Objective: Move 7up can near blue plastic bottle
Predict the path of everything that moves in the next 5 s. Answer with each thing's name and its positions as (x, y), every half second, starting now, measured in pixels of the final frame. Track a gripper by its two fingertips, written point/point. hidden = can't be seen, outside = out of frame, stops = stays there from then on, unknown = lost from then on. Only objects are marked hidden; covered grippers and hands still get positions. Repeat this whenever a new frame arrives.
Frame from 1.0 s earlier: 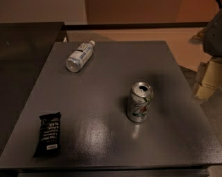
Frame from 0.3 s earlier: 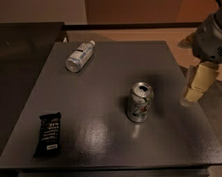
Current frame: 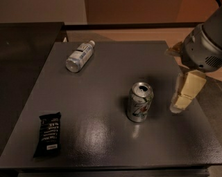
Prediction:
silver 7up can: (140, 102) (140, 102) (140, 102) (140, 102) (139, 101) (133, 86) (126, 71) (115, 59) (107, 52) (102, 52) (97, 53)
robot gripper: (175, 111)/(166, 52) (163, 120)/(149, 62) (154, 127)/(136, 69) (143, 121)/(130, 79) (137, 109)/(129, 86) (128, 92)/(123, 73) (119, 75)/(117, 59) (108, 62)/(107, 49) (100, 54)/(99, 42) (94, 53)/(94, 42) (89, 54)/(90, 43)

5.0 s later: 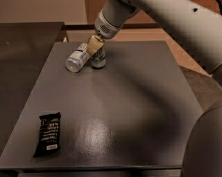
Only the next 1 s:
robot gripper: (89, 54)/(90, 43) (87, 56)/(89, 43) (85, 60)/(89, 41)

